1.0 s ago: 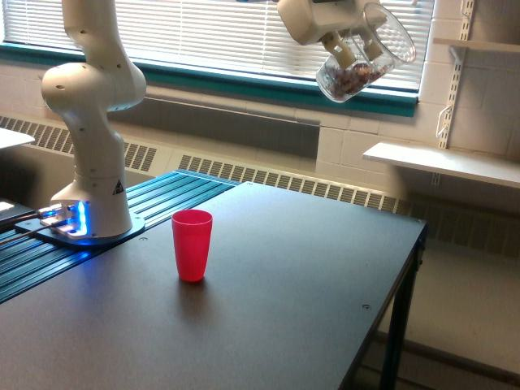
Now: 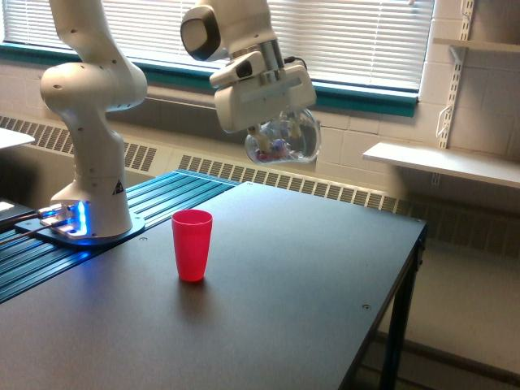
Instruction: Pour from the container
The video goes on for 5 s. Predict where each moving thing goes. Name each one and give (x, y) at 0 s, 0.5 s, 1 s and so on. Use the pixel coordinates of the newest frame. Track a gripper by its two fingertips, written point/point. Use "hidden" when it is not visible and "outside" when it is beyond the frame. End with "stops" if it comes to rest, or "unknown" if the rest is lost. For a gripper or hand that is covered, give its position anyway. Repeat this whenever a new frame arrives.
clear glass container: (283, 138) (266, 136) (255, 137) (247, 141) (236, 143) (228, 135) (219, 136) (210, 143) (213, 157) (216, 171) (222, 176)
wrapped candy: (285, 153) (272, 152) (261, 152) (251, 155) (240, 156) (232, 148) (221, 148) (213, 155) (216, 168) (218, 213) (227, 280)
wrapped candy: (275, 154) (264, 151) (253, 150) (244, 153) (233, 154) (223, 146) (213, 146) (205, 151) (208, 164) (211, 189) (217, 223)
wrapped candy: (279, 145) (267, 144) (257, 144) (248, 147) (237, 149) (228, 140) (220, 141) (213, 148) (216, 161) (218, 184) (219, 210)
wrapped candy: (270, 150) (265, 140) (254, 138) (246, 142) (235, 144) (225, 136) (214, 136) (207, 141) (211, 154) (214, 175) (216, 198)
wrapped candy: (262, 155) (253, 149) (245, 147) (236, 149) (227, 148) (219, 139) (207, 138) (199, 142) (203, 155) (210, 172) (220, 180)
wrapped candy: (273, 145) (261, 141) (251, 139) (243, 141) (234, 142) (229, 133) (222, 132) (216, 139) (220, 152) (224, 170) (229, 179)
wrapped candy: (259, 149) (248, 145) (239, 141) (231, 143) (222, 143) (214, 132) (205, 129) (200, 134) (206, 147) (212, 165) (219, 173)
wrapped candy: (265, 144) (254, 138) (245, 135) (237, 137) (228, 138) (221, 130) (213, 126) (207, 131) (214, 144) (219, 162) (225, 169)
gripper: (281, 141)/(284, 140) (265, 139)/(268, 138) (253, 139)/(256, 138) (245, 141)/(248, 140) (234, 146)/(237, 144) (227, 134)/(231, 133) (216, 134)/(220, 133) (207, 139)/(211, 138) (212, 149)/(216, 148) (216, 168)/(219, 167) (221, 174)/(225, 173)

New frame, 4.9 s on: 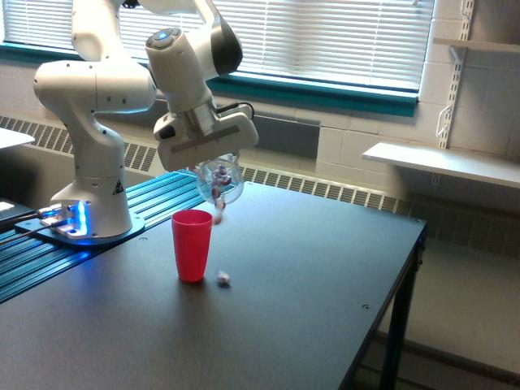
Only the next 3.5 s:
clear glass container: (219, 177) (234, 172) (249, 167) (253, 165) (244, 156) (245, 140) stops
wrapped candy: (223, 279) (242, 284) (260, 289) (271, 292) stops
wrapped candy: (217, 218) (215, 243) (214, 269) (213, 284) stops
wrapped candy: (219, 204) (219, 233) (219, 261) (219, 279) stops
wrapped candy: (216, 193) (218, 222) (220, 251) (221, 269) (221, 269) (222, 271) (226, 275) (227, 276)
wrapped candy: (217, 181) (231, 177) (246, 174) (251, 174) (241, 171) (222, 217) (208, 274) (207, 275)
wrapped candy: (226, 180) (240, 175) (254, 171) (260, 172) (250, 170) (232, 214) (231, 266) (239, 266)
wrapped candy: (216, 174) (230, 171) (244, 168) (250, 169) (243, 165) (223, 209) (210, 262) (210, 262)
wrapped candy: (223, 170) (237, 168) (251, 165) (257, 166) (251, 163) (234, 205) (226, 255) (229, 253)
gripper: (219, 174)/(222, 173) (241, 169)/(245, 167) (256, 159)/(259, 157) (255, 167)/(257, 165) (250, 149)/(253, 147) (249, 138)/(251, 136) stops

